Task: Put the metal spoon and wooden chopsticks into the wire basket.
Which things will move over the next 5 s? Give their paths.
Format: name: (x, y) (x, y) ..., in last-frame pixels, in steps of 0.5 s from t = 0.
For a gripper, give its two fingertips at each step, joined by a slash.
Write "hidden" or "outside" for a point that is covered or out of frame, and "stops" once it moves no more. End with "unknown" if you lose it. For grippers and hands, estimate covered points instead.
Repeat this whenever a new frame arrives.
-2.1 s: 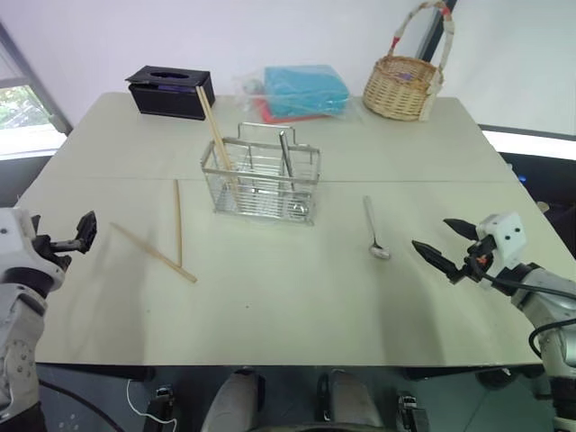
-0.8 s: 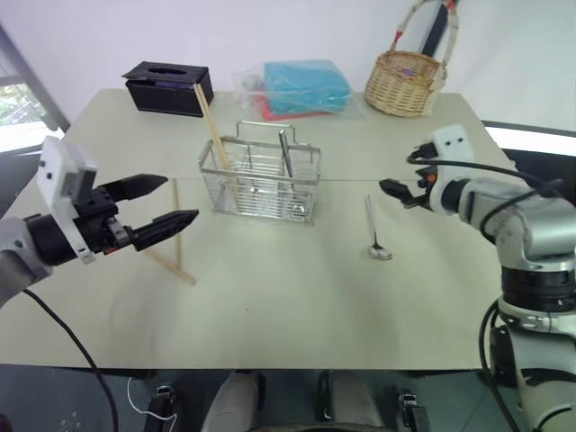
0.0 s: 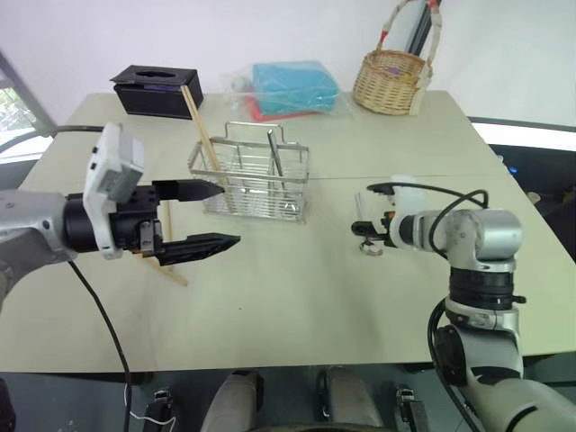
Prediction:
metal spoon: (365, 229) (340, 181) (309, 121) (277, 89) (266, 130) (274, 158) (281, 172) (285, 171) (293, 172) stops
wooden chopstick: (143, 256) (140, 257) (140, 257) (140, 257) (140, 257) (140, 257) (143, 256) (147, 253) (153, 248) (148, 248) (128, 206)
left gripper: (240, 239)/(225, 190) (241, 224)/(224, 178) (237, 203)/(217, 160) (233, 183)/(209, 143) (228, 174)/(201, 133) (225, 167)/(196, 127) (189, 180)/(159, 163) (130, 208)/(99, 227) (129, 219)/(99, 242) (125, 221)/(106, 234) (113, 223)/(107, 226)
right gripper: (353, 229)/(380, 221) (330, 185)/(349, 180) (302, 127)/(314, 124) (273, 97)/(280, 95) (260, 127)/(270, 125) (269, 115)/(296, 109) (298, 153)/(320, 130) (334, 230)/(334, 181) (332, 244)/(332, 190) (328, 236)/(332, 186) (329, 227)/(335, 180)

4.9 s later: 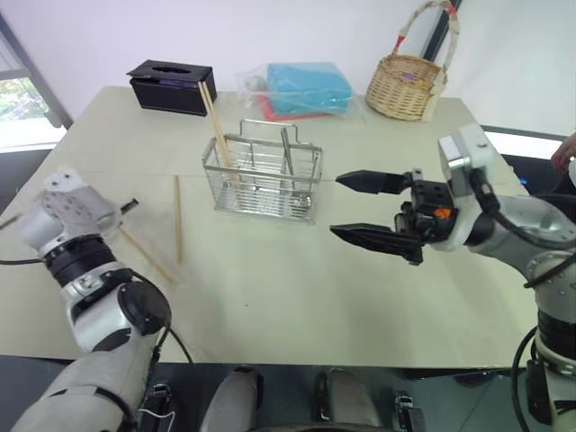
wooden chopstick: (140, 248) (83, 36) (221, 57) (228, 117) (216, 137) stops
wooden chopstick: (178, 220) (184, 219) (178, 220) (177, 220) (174, 221) (175, 221) (176, 220) (176, 220) (170, 221) (180, 173) (191, 113)
left gripper: (113, 223)/(107, 226) outside outside (235, 28)/(207, 25) (200, 6)/(160, 5) (162, 102)/(112, 104) (183, 182)/(146, 183) (184, 199)/(153, 200) (172, 200)/(166, 200) (181, 142)/(175, 142) (192, 72)/(185, 72)
right gripper: (329, 228)/(335, 180) (328, 224)/(337, 179) (328, 220)/(345, 178) (335, 211)/(353, 171) (334, 207)/(352, 167) (330, 218)/(345, 176) (328, 231)/(341, 188) (330, 228)/(346, 186) (331, 227)/(346, 185) (335, 218)/(351, 177) (339, 207)/(356, 168)

